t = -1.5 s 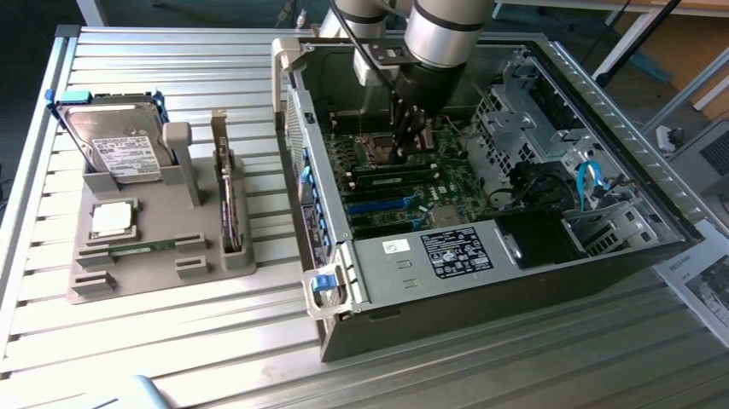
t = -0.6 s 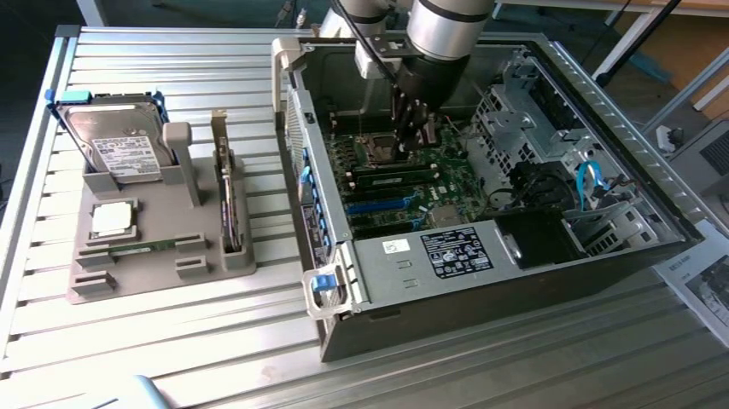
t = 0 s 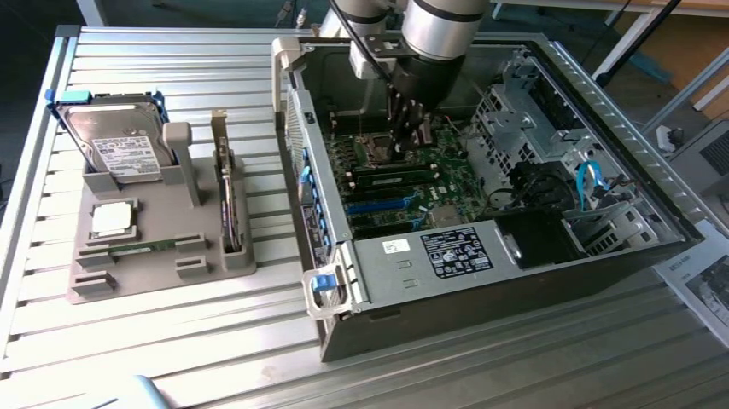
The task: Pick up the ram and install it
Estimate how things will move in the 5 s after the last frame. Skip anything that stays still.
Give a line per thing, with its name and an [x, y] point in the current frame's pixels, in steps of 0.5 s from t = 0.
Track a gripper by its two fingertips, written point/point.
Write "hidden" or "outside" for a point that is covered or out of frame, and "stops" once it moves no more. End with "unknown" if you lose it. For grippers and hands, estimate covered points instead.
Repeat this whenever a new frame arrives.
black robot gripper: [396, 158]/[395, 153] [384, 160]/[383, 155] [378, 160]/[376, 156] [375, 160]/[374, 156] [374, 163]/[373, 158] [373, 165]/[372, 161] [372, 168]/[371, 163] [372, 169]/[370, 165] [369, 169]/[368, 165] stops

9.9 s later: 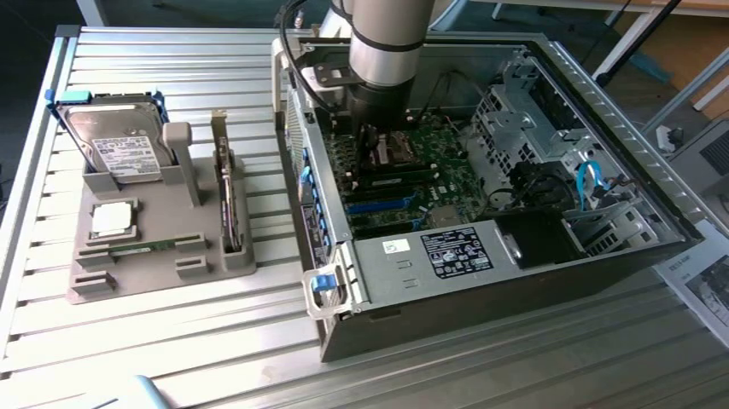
black robot gripper: [363, 176]/[362, 172] [367, 173]/[366, 168] [371, 169]/[369, 164] [374, 165]/[373, 161] [380, 162]/[379, 158] [395, 160]/[394, 155] [410, 158]/[409, 153] [412, 157]/[411, 153] [413, 155]/[412, 150] [416, 150]/[415, 145] [419, 144]/[418, 139]

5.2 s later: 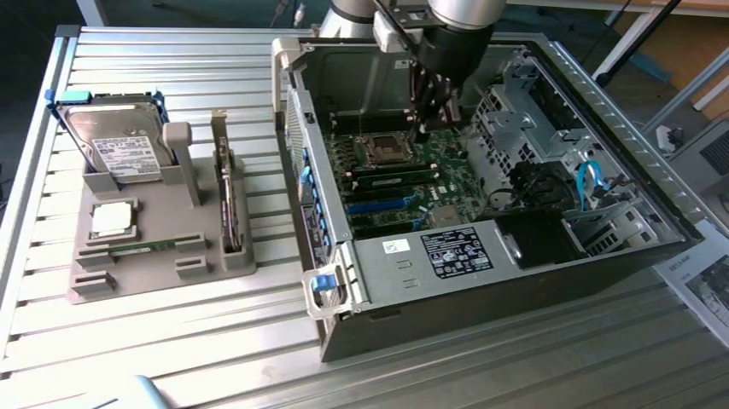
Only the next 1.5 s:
black robot gripper: [420, 141]/[419, 136] [423, 136]/[422, 131] [425, 132]/[424, 127] [427, 127]/[426, 123]

